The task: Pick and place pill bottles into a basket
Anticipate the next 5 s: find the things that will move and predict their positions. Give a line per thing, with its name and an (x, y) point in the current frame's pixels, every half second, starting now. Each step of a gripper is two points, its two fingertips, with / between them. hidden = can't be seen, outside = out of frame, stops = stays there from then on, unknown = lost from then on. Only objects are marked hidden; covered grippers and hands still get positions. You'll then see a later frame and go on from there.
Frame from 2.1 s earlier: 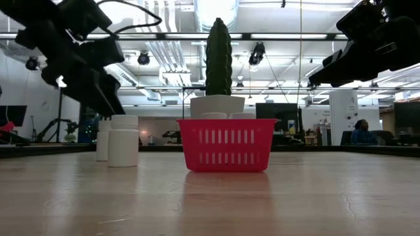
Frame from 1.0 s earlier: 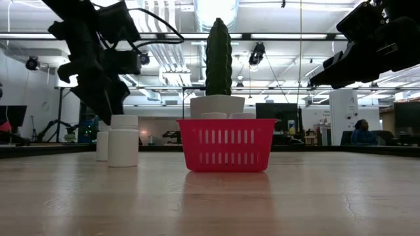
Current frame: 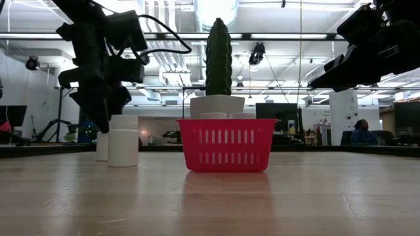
white pill bottle: (108, 141) (107, 138) (107, 130) (113, 114) (145, 74) (165, 71) (169, 66) (173, 66) (197, 63) (222, 60) (231, 77)
robot's left gripper: (122, 133)/(110, 132) (121, 133)/(110, 133) (119, 133)/(113, 132) (124, 107)/(117, 105) (149, 69)/(141, 63) (177, 64)/(168, 57) (176, 61)/(166, 54) (180, 59)/(170, 51) (202, 59)/(191, 51) (226, 49)/(216, 41) (236, 70)/(227, 65)
robot's right gripper: (312, 86)/(312, 86) (312, 86)/(312, 86) (312, 86)/(312, 86) (312, 87)/(312, 87) (312, 88)/(312, 88) (313, 89)/(313, 89) (314, 91)/(314, 91) (314, 91)/(314, 91) (314, 91)/(314, 91) (314, 92)/(314, 92) (315, 95)/(315, 95)

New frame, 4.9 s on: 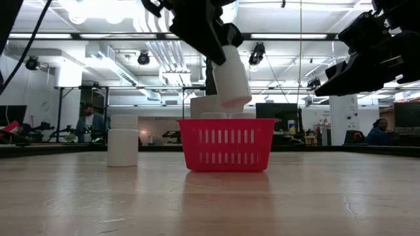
white pill bottle: (230, 77) (236, 76) (241, 78) (243, 94) (245, 99) (247, 97) (254, 75) (272, 41) (279, 39) (263, 53) (252, 79)
robot's left gripper: (235, 67)/(225, 61) (239, 67)/(229, 62) (243, 75)/(233, 70) (246, 84)/(235, 81) (247, 86)/(236, 84) (249, 88)/(240, 86) (256, 70)/(246, 68) (272, 26)/(265, 21) (280, 30)/(273, 25) (263, 49)/(254, 44) (256, 70)/(246, 66)
robot's right gripper: (315, 95)/(315, 95) (315, 95)/(315, 95) (315, 96)/(315, 96) (316, 98)/(316, 98) (316, 99)/(316, 99) (316, 99)/(316, 99) (317, 99)/(317, 99) (319, 101)/(319, 101) (321, 105)/(321, 105) (323, 110)/(323, 110) (324, 111)/(324, 111)

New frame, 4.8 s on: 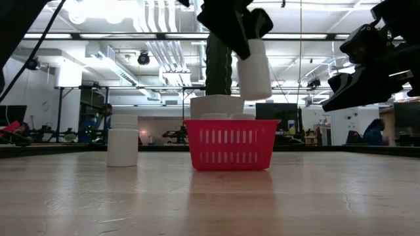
white pill bottle: (254, 70) (248, 92) (253, 102) (253, 108) (251, 117) (245, 126) (256, 124) (258, 127) (256, 131) stops
pink plastic basket: (231, 144) (231, 144) (233, 144) (234, 144) (234, 144) (234, 144) (239, 144) (241, 144) stops
robot's left gripper: (258, 62)/(248, 57) (253, 82)/(242, 79) (258, 90)/(248, 88) (260, 96)/(245, 96) (259, 103)/(241, 106) (254, 114)/(236, 117) (263, 111)/(245, 114) (264, 115)/(246, 119) stops

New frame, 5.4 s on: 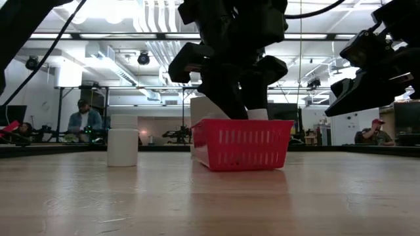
robot's left gripper: (264, 128)/(247, 131) (266, 127)/(244, 131) (271, 108)/(250, 111) (244, 49)/(226, 44) (201, 34)/(187, 25) (172, 55)/(159, 48) (137, 102)/(122, 99) (128, 104)/(109, 99) (133, 114)/(114, 110) (135, 122)/(118, 118) (139, 124)/(122, 121)
robot's right gripper: (326, 115)/(326, 115) (327, 117)/(327, 117) (327, 117)/(327, 117) (327, 117)/(327, 117) (327, 117)/(327, 117) (326, 115)/(325, 115) (322, 110)/(322, 110) stops

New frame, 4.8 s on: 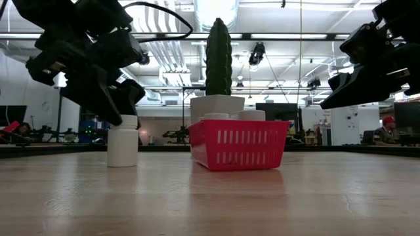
white pill bottle: (123, 141) (123, 141) (123, 141) (123, 141) (122, 141) (121, 141) (122, 141) (123, 141) (131, 128) (148, 96) (174, 68)
robot's left gripper: (139, 124)/(122, 120) (140, 122)/(124, 117) (138, 114)/(121, 108) (141, 121)/(124, 116) (139, 128)/(123, 123) (136, 127)/(119, 122) (138, 127)/(122, 123) (133, 128)/(121, 126) (133, 127)/(122, 124) (155, 84)/(144, 78) (182, 58)/(169, 49)
robot's right gripper: (321, 108)/(321, 108) (321, 108)/(321, 108) (321, 108)/(321, 108) (321, 108)/(321, 108) (322, 110)/(322, 110) (325, 115)/(325, 115) stops

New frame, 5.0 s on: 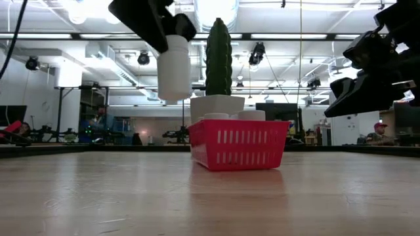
white pill bottle: (174, 68) (203, 70) (213, 75) (216, 81) (219, 95) (220, 109) (221, 123) (222, 136) stops
robot's left gripper: (182, 58)/(169, 49) (209, 59)/(196, 53) (216, 64)/(205, 59) (220, 66)/(208, 61) (223, 92)/(211, 89) (227, 96)/(214, 94) (228, 103)/(215, 100) (230, 103)/(214, 99) (220, 70)/(206, 65) (198, 37)/(187, 33) (153, 39)/(143, 36)
robot's right gripper: (325, 116)/(325, 116) (327, 118)/(327, 118) (327, 118)/(327, 118) (327, 118)/(327, 118) (327, 119)/(327, 119) (327, 120)/(327, 120) (327, 120)/(327, 120) (327, 120)/(327, 120) (327, 119)/(327, 119) (318, 105)/(318, 105) (322, 76)/(322, 76)

